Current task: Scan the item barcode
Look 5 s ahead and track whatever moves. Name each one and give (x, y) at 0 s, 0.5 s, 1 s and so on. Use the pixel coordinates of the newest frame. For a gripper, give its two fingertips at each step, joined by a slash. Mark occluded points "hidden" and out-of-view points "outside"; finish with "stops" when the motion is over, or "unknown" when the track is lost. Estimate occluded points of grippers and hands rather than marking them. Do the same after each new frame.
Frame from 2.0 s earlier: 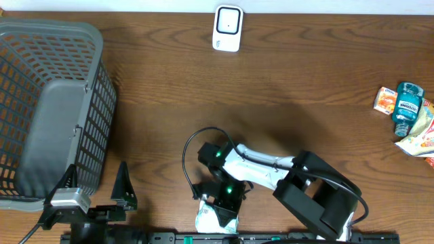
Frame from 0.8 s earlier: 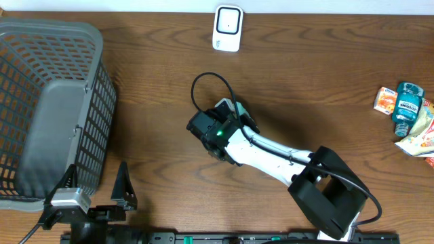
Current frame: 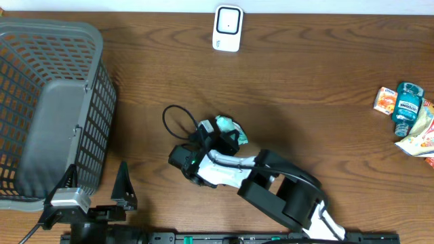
light teal wipes packet: (227, 131) (224, 138) (224, 144) (223, 146) (223, 147) (223, 147) (225, 149) (222, 152) (211, 153) (209, 152) (211, 148)
robot's right gripper: (235, 135)/(236, 133) (213, 155)/(224, 140) (222, 150)/(238, 134) (229, 143)/(229, 143) (238, 140)/(238, 140) (222, 156)/(239, 142) (227, 155)/(231, 149) (227, 159)/(227, 159) (210, 160)/(210, 159) stops

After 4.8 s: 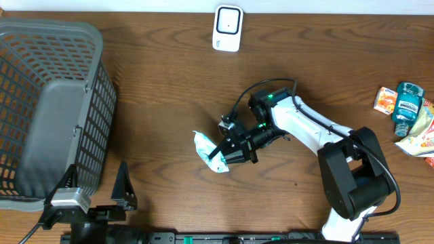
light teal wipes packet: (211, 152) (212, 143) (216, 141) (233, 111) (239, 65) hidden hidden (331, 60) (364, 78) (389, 90) (392, 89)
robot's right gripper: (212, 160)/(212, 161) (217, 151)/(217, 151) (216, 148)/(216, 147) (241, 120)/(241, 120) (249, 65)/(250, 64) (253, 32)/(253, 32) (248, 29)/(249, 28) (315, 56)/(316, 55) (371, 85)/(372, 85) (374, 77)/(403, 92) (387, 3)/(431, 31)

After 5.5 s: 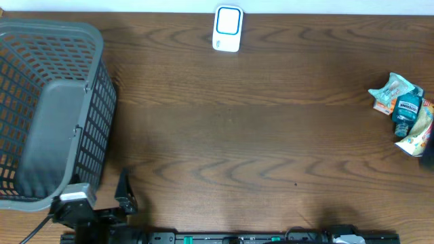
robot's left gripper: (78, 173)/(123, 168) (88, 189)/(130, 184) (88, 189)/(130, 184) (88, 189)/(130, 184) (88, 189)/(130, 184) (88, 189)/(130, 184) (88, 189)/(130, 184) (88, 189)/(130, 184) (88, 189)/(130, 184) (88, 189)/(130, 184) (120, 135)/(159, 146)
robot's right gripper: outside outside outside outside (410, 171)/outside (369, 128)/(399, 140) (349, 129)/(376, 144) (333, 134)/(368, 143) (329, 134)/(366, 141) stops

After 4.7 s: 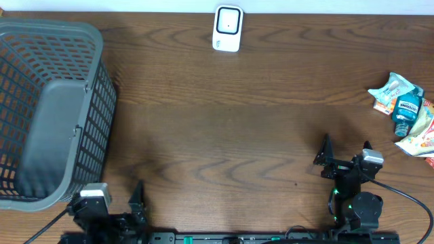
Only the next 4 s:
robot's left gripper: (98, 183)/(139, 182) (129, 130)/(165, 140) (122, 138)/(157, 139) (120, 139)/(155, 139) stops

